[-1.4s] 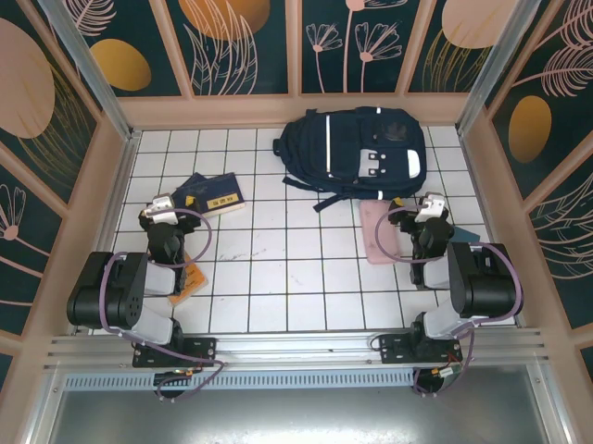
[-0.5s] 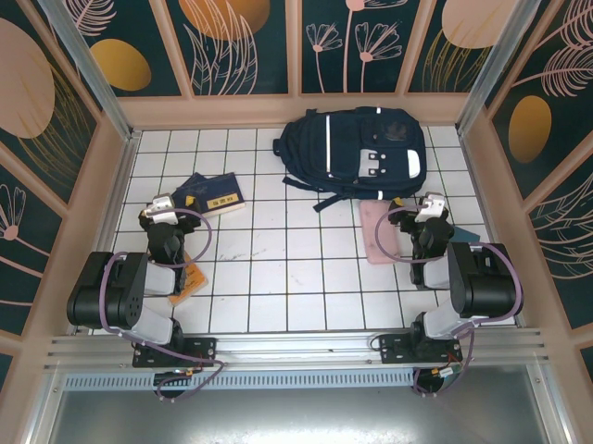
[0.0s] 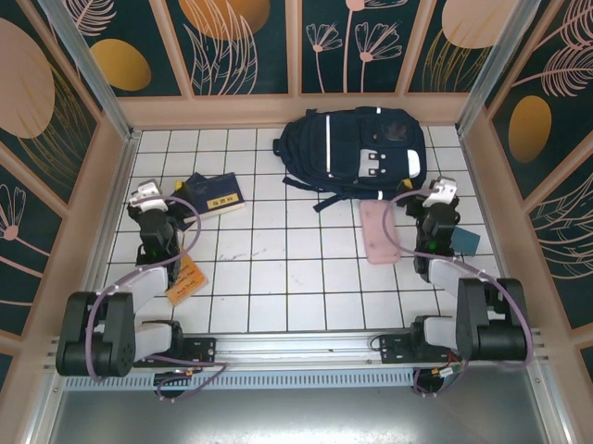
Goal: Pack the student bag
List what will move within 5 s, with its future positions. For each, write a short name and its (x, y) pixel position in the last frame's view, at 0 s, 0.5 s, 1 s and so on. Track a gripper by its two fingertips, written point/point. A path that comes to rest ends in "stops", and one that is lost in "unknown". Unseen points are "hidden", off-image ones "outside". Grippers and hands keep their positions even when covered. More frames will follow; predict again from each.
navy backpack: (353, 154) (353, 154) (353, 154) (352, 154) (346, 164) (330, 195) (327, 195) (319, 197) (313, 201) stops
pink pencil case: (379, 230) (379, 230) (379, 230) (379, 231) (383, 240) (397, 267) stops
left gripper: (142, 192)/(179, 183) (160, 184)/(187, 182) (177, 176)/(196, 181) (193, 169)/(204, 180) (204, 169)/(215, 180) (241, 166)/(249, 178) (295, 170)/(297, 181) (299, 189)/(300, 199) (296, 200)/(296, 211) (347, 208)/(339, 225) (371, 203)/(359, 220)
right gripper: (406, 180)/(443, 187) (369, 161)/(392, 169) (333, 141)/(341, 151) (302, 131)/(299, 142) (294, 164)/(294, 172) (307, 202)/(307, 211) (361, 177)/(356, 188) (363, 169)/(360, 177) (360, 153)/(357, 162) (384, 170)/(380, 182) (393, 179)/(388, 191)

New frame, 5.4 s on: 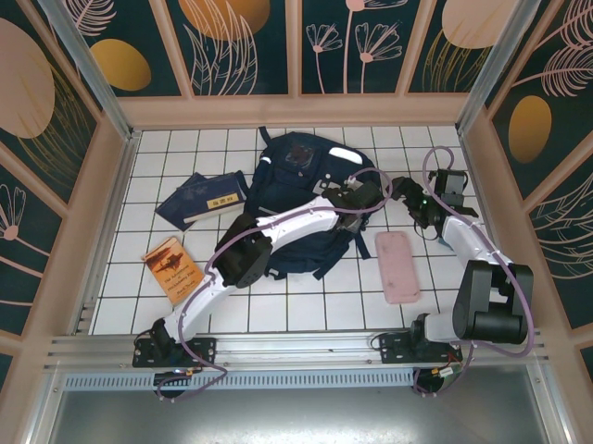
navy backpack: (311, 203) (309, 201) (307, 192) (302, 184) stops
left gripper: (374, 203)/(365, 216) (371, 205)/(367, 210) (362, 178)/(359, 181) (349, 162)/(347, 166) (343, 159)/(340, 163) (336, 156)/(334, 160) (336, 156)/(334, 160) (335, 154)/(332, 158) stops
right gripper: (393, 180)/(388, 192) (393, 180)/(388, 192) (386, 183)/(382, 196) (362, 192)/(359, 204) (347, 194)/(347, 205) (349, 183)/(347, 193) (335, 196)/(334, 203) (344, 191)/(342, 199) (340, 182)/(339, 191) (337, 184)/(336, 191) (337, 187)/(336, 195)

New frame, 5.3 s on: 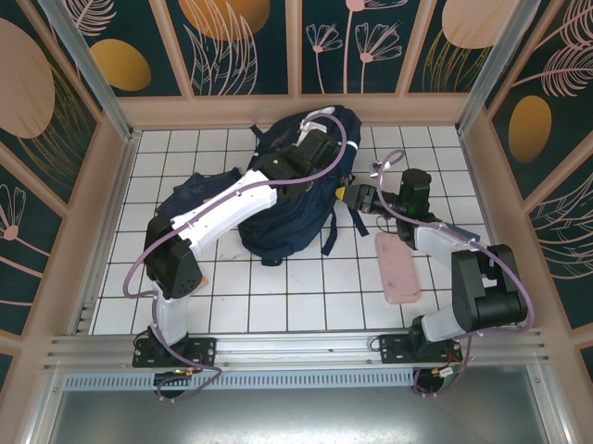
left gripper: (333, 153)/(330, 156) (333, 153)/(330, 156) (333, 153)/(330, 156) (333, 153)/(330, 156) (333, 153)/(330, 156) (334, 152)/(332, 156) (338, 152)/(336, 156) (340, 153)/(338, 156) (339, 155)/(336, 159) (338, 156)/(335, 160) (326, 183)/(323, 193)
right gripper: (337, 190)/(336, 197) (339, 187)/(338, 196) (340, 186)/(339, 193) (337, 190)/(336, 195) (337, 190)/(336, 195) (330, 199)/(330, 203) (317, 221)/(317, 225) (315, 223)/(320, 233) (328, 194)/(347, 218) (324, 196)/(339, 216) (320, 191)/(333, 208)

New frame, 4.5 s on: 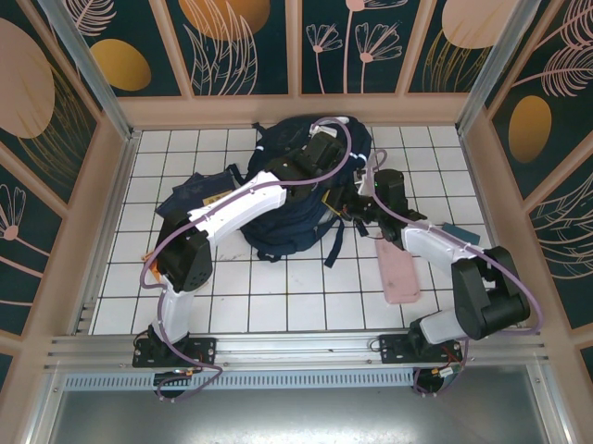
navy backpack: (304, 183) (300, 180) (296, 178) (296, 178) (296, 178) (307, 177) (309, 177) (311, 177) (313, 177) (319, 177) (323, 177)
left gripper: (338, 156)/(335, 160) (325, 185)/(322, 195) (313, 212)/(309, 229) (312, 217)/(308, 230) (309, 222)/(307, 229) (300, 227)/(299, 232) (299, 227)/(298, 232) (301, 227)/(300, 232) (302, 227)/(301, 232) (294, 221)/(293, 227) (288, 213)/(287, 221)
right gripper: (324, 196)/(339, 216) (320, 190)/(332, 207) (316, 185)/(326, 200) (314, 186)/(325, 200) (314, 187)/(326, 201) (344, 181)/(352, 194) (351, 176)/(365, 194) (346, 192)/(357, 209) (339, 207)/(347, 222) (356, 205)/(362, 219) (362, 195)/(370, 208)

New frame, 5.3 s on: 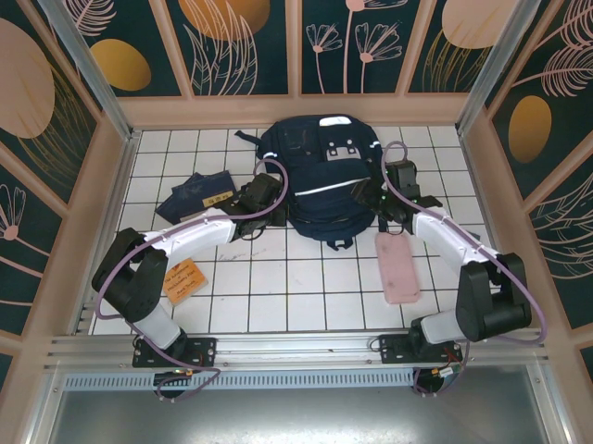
left gripper: (287, 209)/(286, 219) (294, 204)/(294, 219) (291, 205)/(290, 219) (289, 206)/(288, 219) (291, 210)/(291, 223) (305, 209)/(305, 221) (309, 211)/(309, 222) (314, 213)/(313, 223) (315, 217)/(314, 224) (308, 218)/(307, 223) (291, 205)/(291, 212)
right gripper: (353, 191)/(361, 203) (346, 188)/(355, 204) (330, 191)/(338, 213) (319, 190)/(326, 213) (321, 187)/(325, 201) (323, 175)/(329, 189) (323, 174)/(328, 188) (322, 173)/(328, 187) (322, 172)/(328, 186) (321, 171)/(328, 185) (323, 175)/(330, 189)

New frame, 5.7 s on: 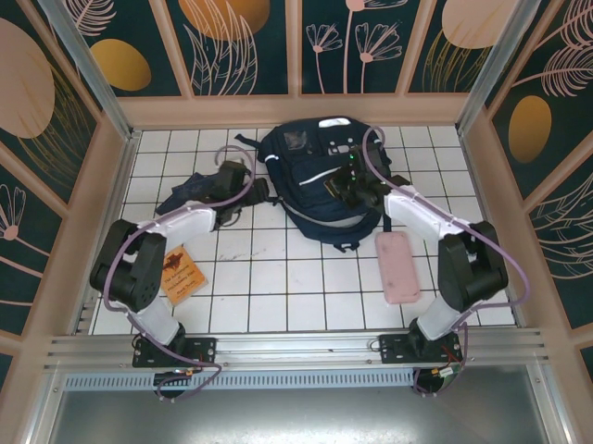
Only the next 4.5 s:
navy backpack: (325, 179) (319, 170) stops
navy book with yellow label: (206, 195) (207, 196) (224, 208) (246, 225) (246, 226) (249, 226) (256, 226) stops
left gripper: (268, 188)/(269, 198) (226, 179)/(222, 192) (240, 192)/(234, 203) (253, 205)/(247, 217) (240, 204)/(235, 218) (243, 216)/(241, 228) (245, 223)/(245, 237) (247, 229)/(245, 245) (250, 232)/(247, 246) (254, 227)/(251, 236)
right gripper: (326, 181)/(333, 194) (311, 177)/(323, 194) (307, 173)/(325, 195) (295, 181)/(304, 202) (267, 200)/(266, 217) (260, 209)/(260, 225) (264, 209)/(264, 226) (269, 208)/(269, 226) (273, 206)/(274, 223) (269, 202)/(270, 218)

